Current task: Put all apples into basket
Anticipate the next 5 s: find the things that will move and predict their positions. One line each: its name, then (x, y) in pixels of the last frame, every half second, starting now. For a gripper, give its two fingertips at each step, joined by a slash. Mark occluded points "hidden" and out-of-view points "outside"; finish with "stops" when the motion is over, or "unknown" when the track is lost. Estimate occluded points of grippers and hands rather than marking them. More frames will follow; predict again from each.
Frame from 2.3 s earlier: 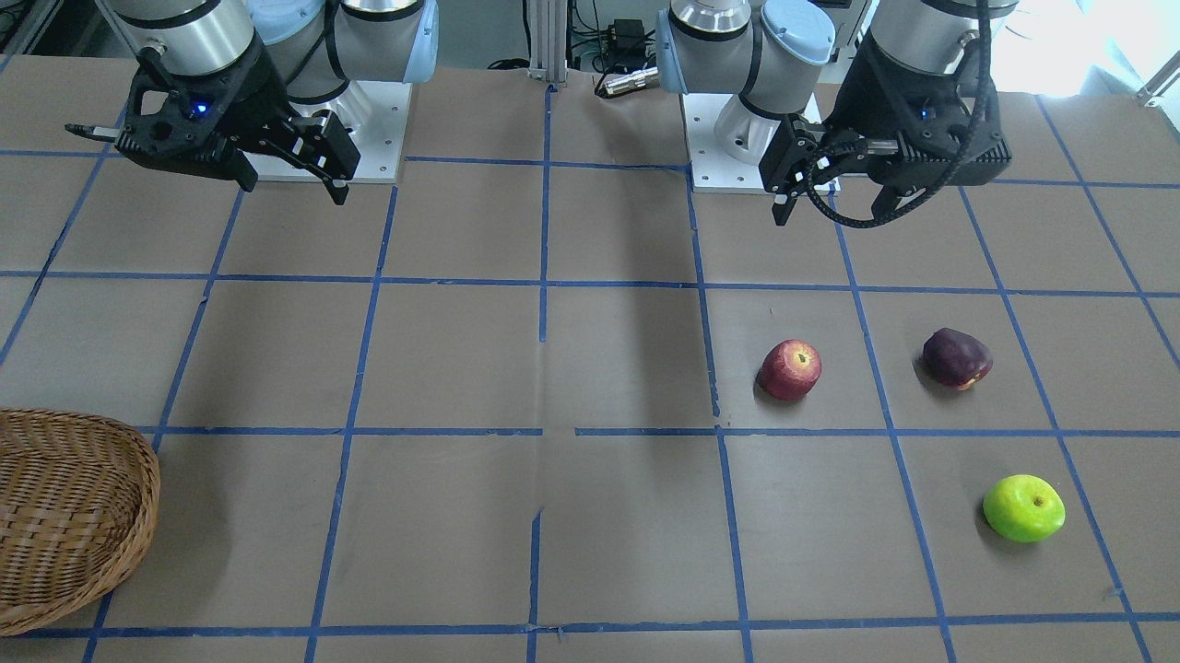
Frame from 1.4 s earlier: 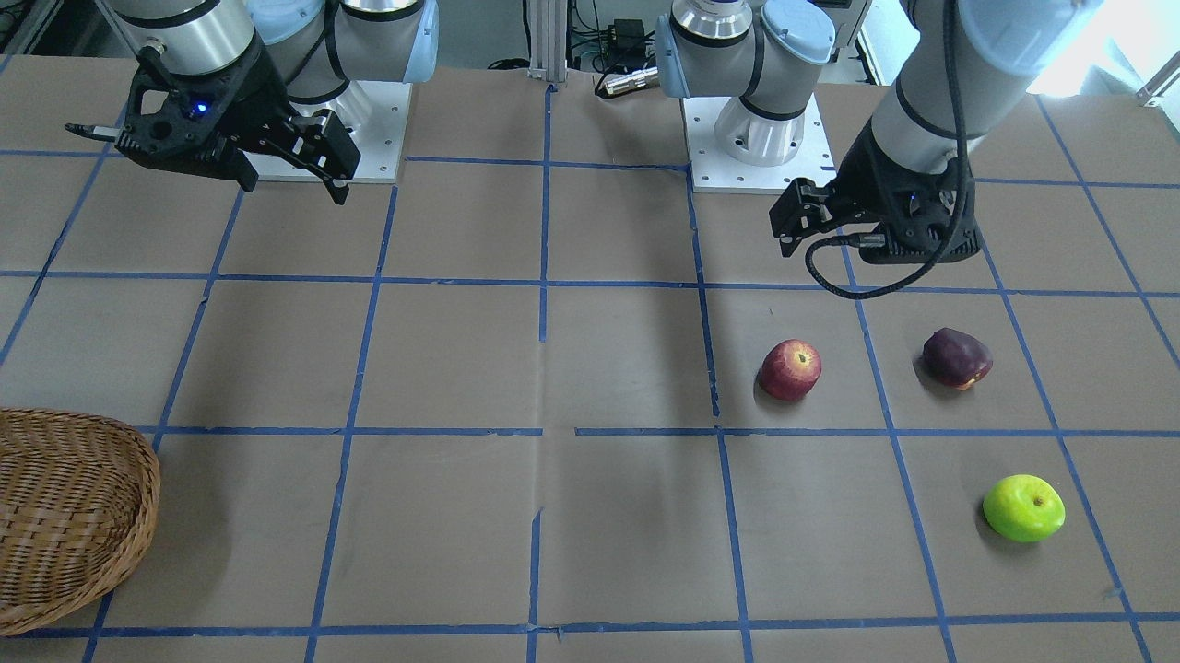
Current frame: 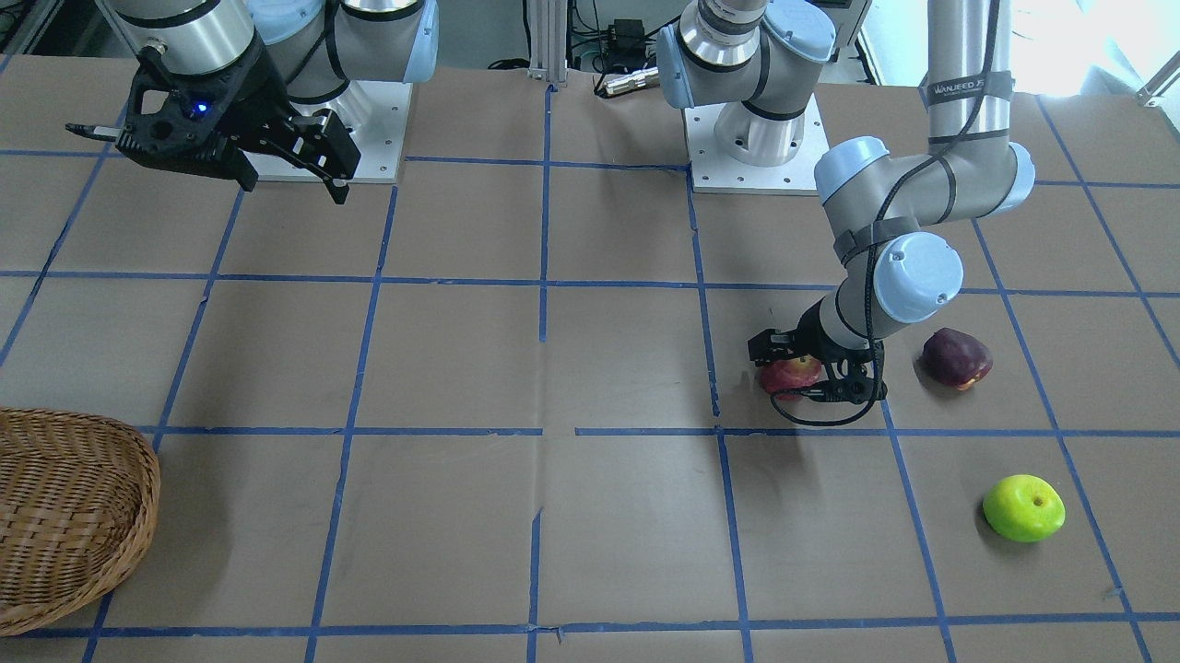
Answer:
red apple: (789, 370) (732, 388) (674, 407) (620, 425) (565, 444) (544, 451) stops
robot's left gripper: (815, 358)/(758, 360) (804, 374)/(758, 376) (678, 396)/(631, 402) (573, 416)/(522, 421) (594, 436)/(527, 442) (771, 445)/(702, 449) (934, 386)/(870, 391) (990, 353)/(934, 364) (980, 357)/(927, 368) (983, 350)/(930, 361) (973, 340)/(921, 352)
robot's right gripper: (342, 200)/(259, 188) (342, 200)/(258, 188) (338, 202)/(255, 190) (324, 213)/(240, 199) (323, 254)/(239, 240) (352, 326)/(273, 311) (468, 391)/(393, 376) (548, 426)/(478, 412) (564, 441)/(497, 428) (572, 452)/(505, 441) (579, 459)/(513, 448)

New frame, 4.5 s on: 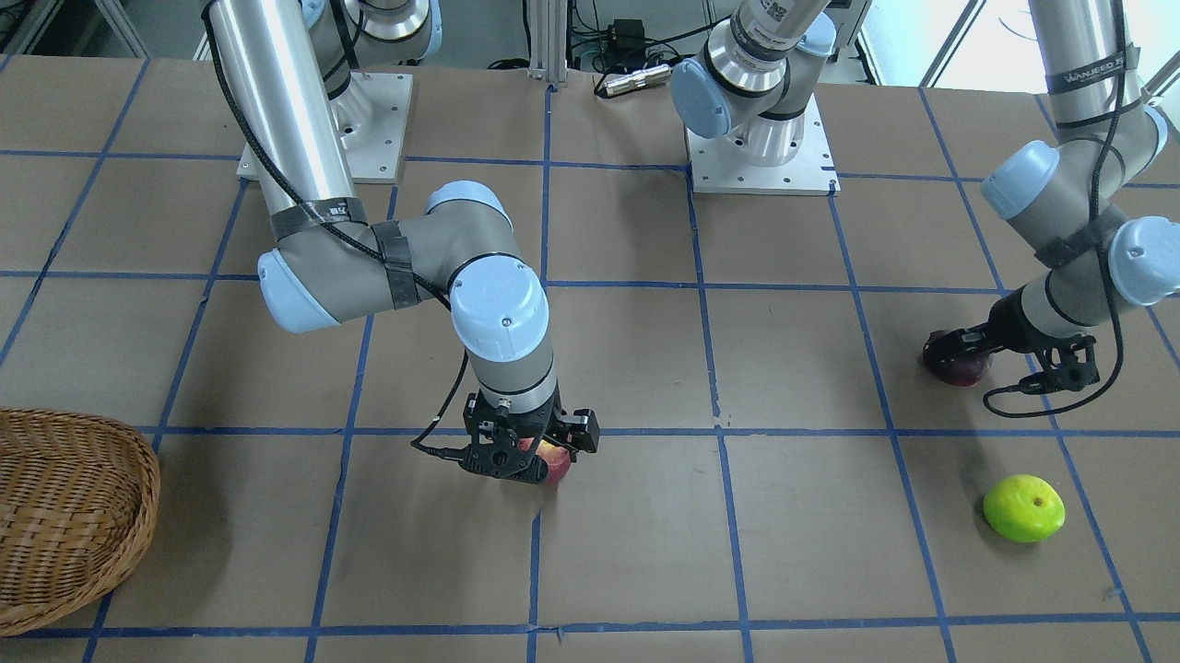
dark purple apple: (955, 359) (954, 355) (954, 352) (882, 362) (747, 385) (612, 408) (554, 427) (541, 429) (539, 424) (537, 418) (528, 433)
robot's left gripper: (984, 349)/(930, 360) (972, 340)/(920, 351) (966, 340)/(915, 350) (958, 341)/(904, 346) (799, 383)/(742, 387) (630, 405)/(564, 401) (582, 426)/(516, 417) (596, 438)/(526, 429) (598, 419)/(530, 416) (561, 394)/(502, 413) (547, 420)/(485, 437)
robot's right gripper: (572, 453)/(505, 442) (579, 459)/(514, 448) (575, 456)/(522, 448) (504, 442)/(444, 429) (230, 457)/(163, 439) (5, 481)/outside outside outside outside (105, 451)/(17, 448) (217, 445)/(134, 443)

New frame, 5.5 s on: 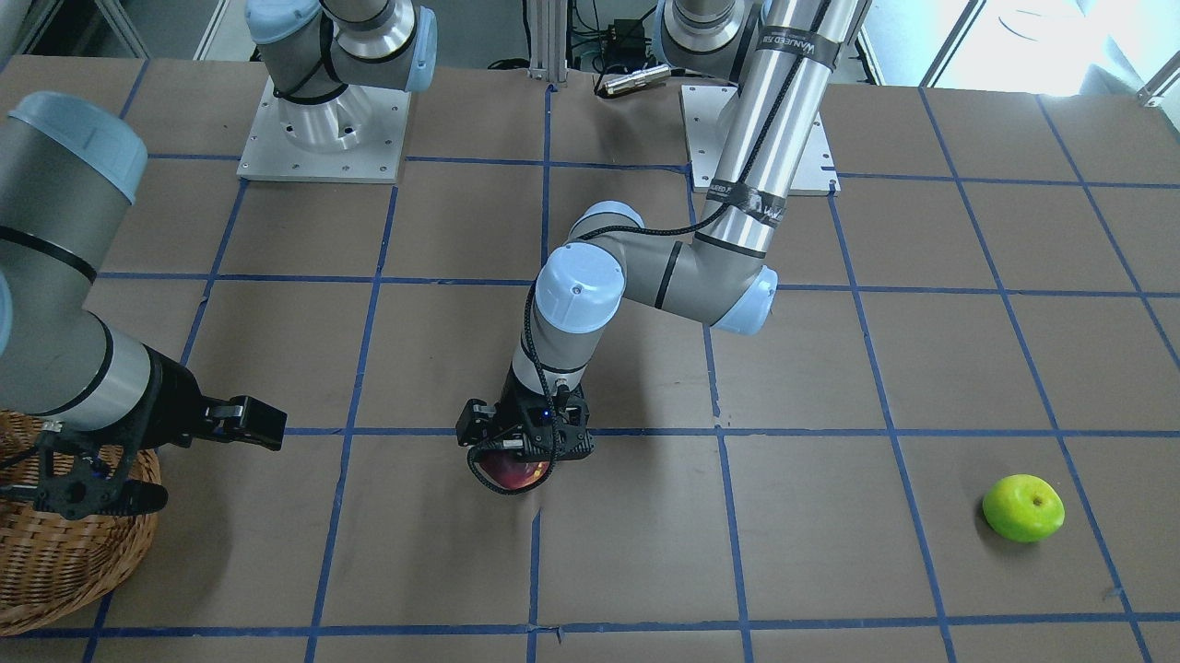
green apple: (1023, 508) (1023, 508) (1023, 508) (1023, 508) (1023, 508) (1023, 508) (1023, 508) (1023, 505) (1020, 478) (998, 454) (906, 443)
robot's left gripper: (542, 452)/(477, 456) (558, 425)/(496, 428) (566, 401)/(505, 404) (680, 406)/(619, 412) (892, 435)/(824, 436) (1067, 505)/(987, 506) (1089, 522)/(1017, 523) (1048, 523)/(983, 522) (1027, 500)/(970, 499) (1018, 460)/(961, 459) (948, 439)/(893, 439)
robot's right gripper: (277, 441)/(195, 438) (286, 440)/(203, 437) (300, 441)/(217, 436) (353, 440)/(272, 427) (457, 459)/(387, 431) (512, 469)/(448, 439) (543, 479)/(482, 448) (548, 467)/(489, 437) (555, 463)/(496, 434) stops

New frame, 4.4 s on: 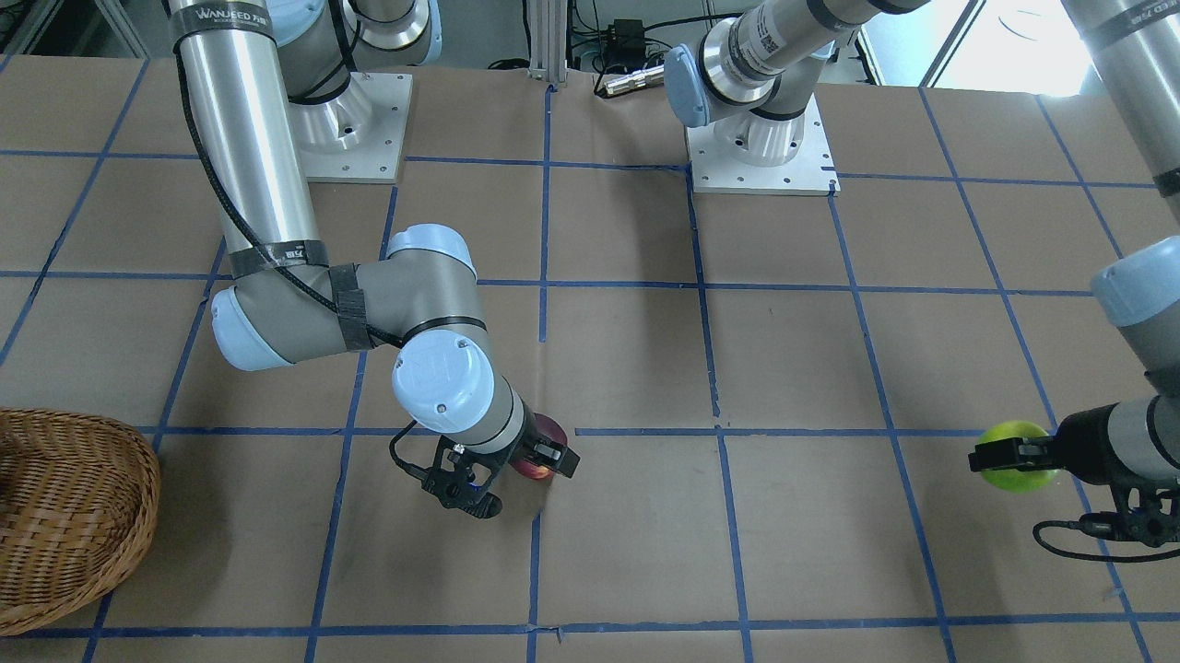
dark purple apple: (535, 448) (521, 448) (495, 448) (317, 458) (139, 468) (17, 479) (19, 488) (23, 496) (26, 501) stops
green apple: (1018, 457) (926, 445) (832, 435) (718, 445) (605, 456) (523, 463) stops
robot's left gripper: (1028, 466)/(971, 465) (967, 443)/(910, 442) (846, 447)/(789, 452) (672, 463)/(609, 471) (573, 458)/(511, 469) (552, 460)/(490, 471) (546, 464)/(478, 477) (616, 449)/(543, 465) (782, 348)/(702, 356) (850, 236)/(764, 244) (881, 192)/(794, 202)
robot's right gripper: (559, 463)/(501, 435) (558, 460)/(503, 437) (526, 464)/(467, 439) (299, 485)/(236, 457) (80, 473)/(6, 457) (38, 491)/outside (40, 502)/outside (39, 504)/outside (30, 474)/outside (224, 464)/(135, 462) (434, 467)/(357, 453)

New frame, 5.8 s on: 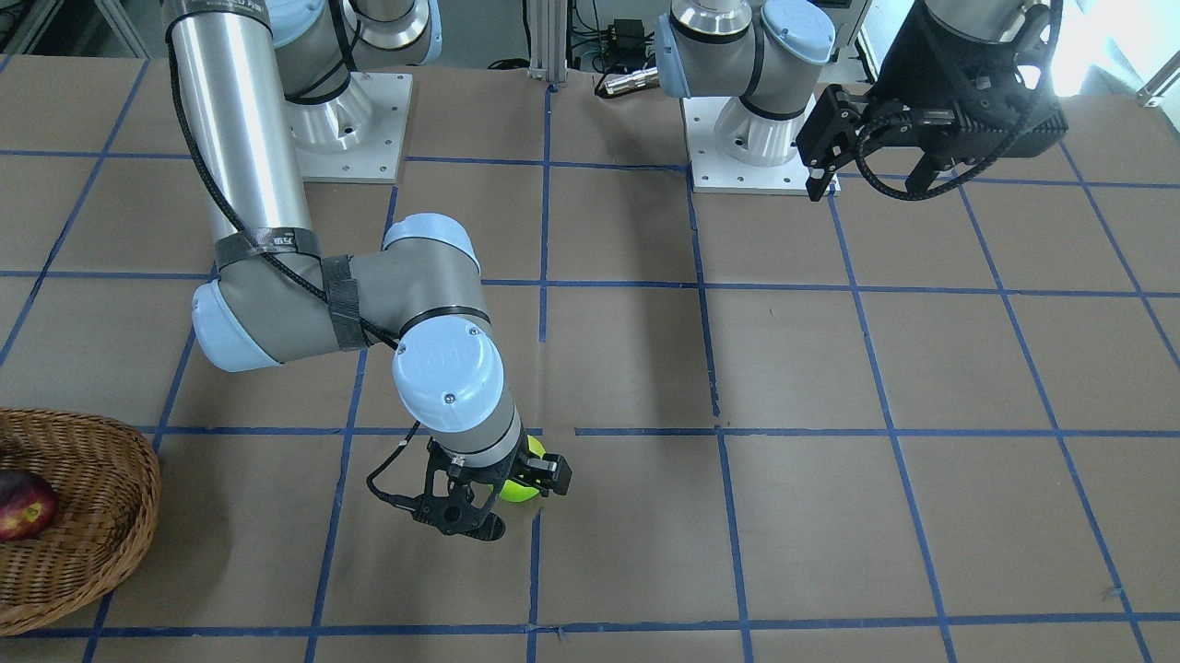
green apple: (516, 468) (512, 470) (508, 472) (462, 475) (294, 483) (126, 490) (51, 495) (66, 498) (79, 501) stops
robot's right gripper: (544, 486)/(476, 468) (546, 480)/(480, 463) (552, 476)/(492, 461) (507, 487)/(445, 468) (247, 493)/(177, 468) (109, 487)/(34, 471) (94, 502)/(24, 488) (105, 503)/(38, 488) (97, 499)/(21, 482) (101, 414)/(14, 400) (187, 263)/(87, 255)

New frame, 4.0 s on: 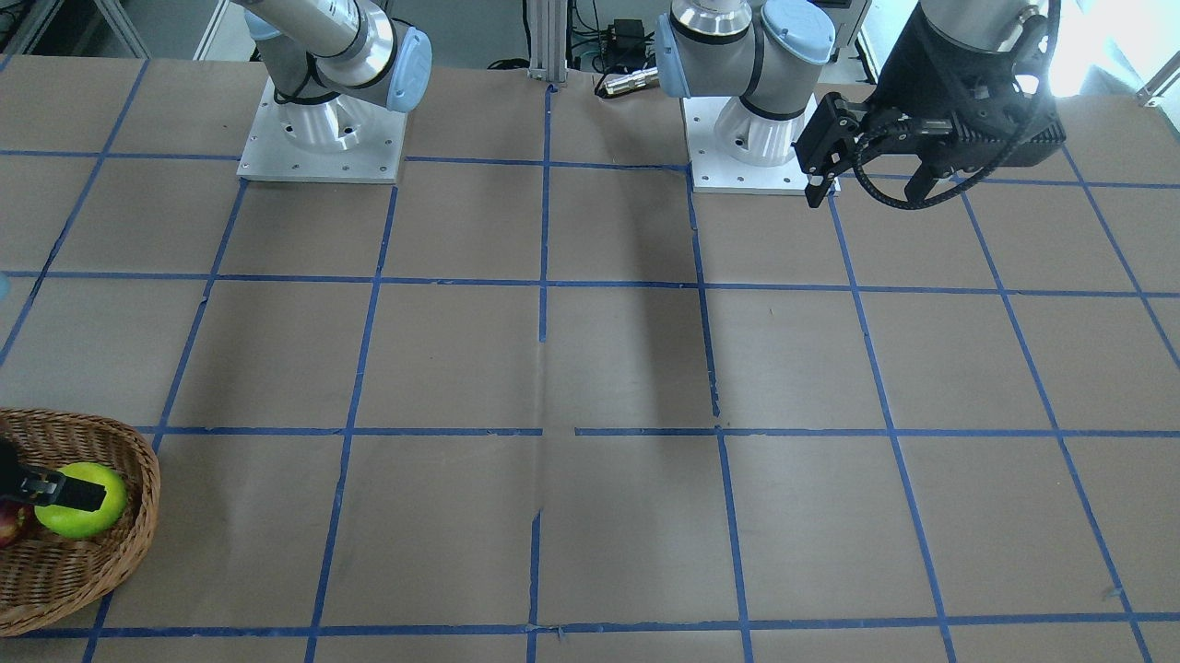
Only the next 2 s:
robot's right gripper: (98, 500)/(22, 483) (99, 420)/(12, 406) (183, 268)/(83, 260) (301, 211)/(207, 198) (333, 205)/(242, 193)

